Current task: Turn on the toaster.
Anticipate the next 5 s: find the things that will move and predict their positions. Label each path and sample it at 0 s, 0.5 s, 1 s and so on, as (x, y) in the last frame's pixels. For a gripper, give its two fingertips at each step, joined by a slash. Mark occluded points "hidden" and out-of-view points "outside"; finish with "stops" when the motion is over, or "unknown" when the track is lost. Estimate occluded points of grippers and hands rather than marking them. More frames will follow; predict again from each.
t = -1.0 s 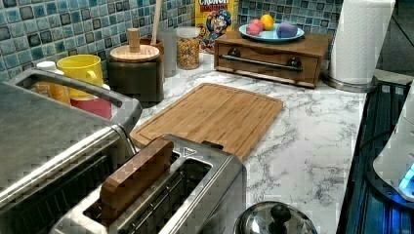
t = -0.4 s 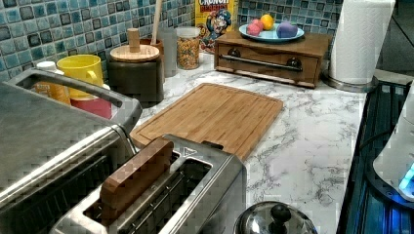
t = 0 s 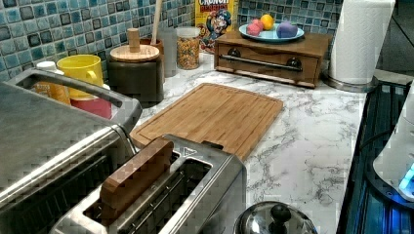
black robot gripper: outside outside outside (197, 47)/(199, 45) (204, 63)/(206, 60) (210, 80)/(212, 77) (208, 93)/(210, 90) (208, 108)/(210, 106) (217, 136)/(220, 133) (219, 142)/(223, 139) (218, 144)/(221, 142)

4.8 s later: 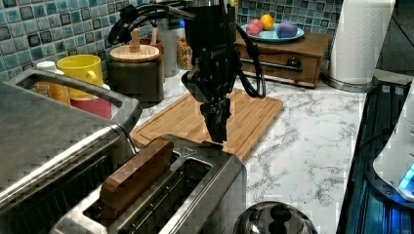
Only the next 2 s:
brown wooden toast slice: (137, 184) (137, 186) (138, 193) (138, 201) (138, 206)
black robot gripper: (218, 143)/(222, 140) (217, 146)/(221, 143) (218, 157)/(222, 154) (214, 166)/(217, 163) (211, 172)/(215, 169)

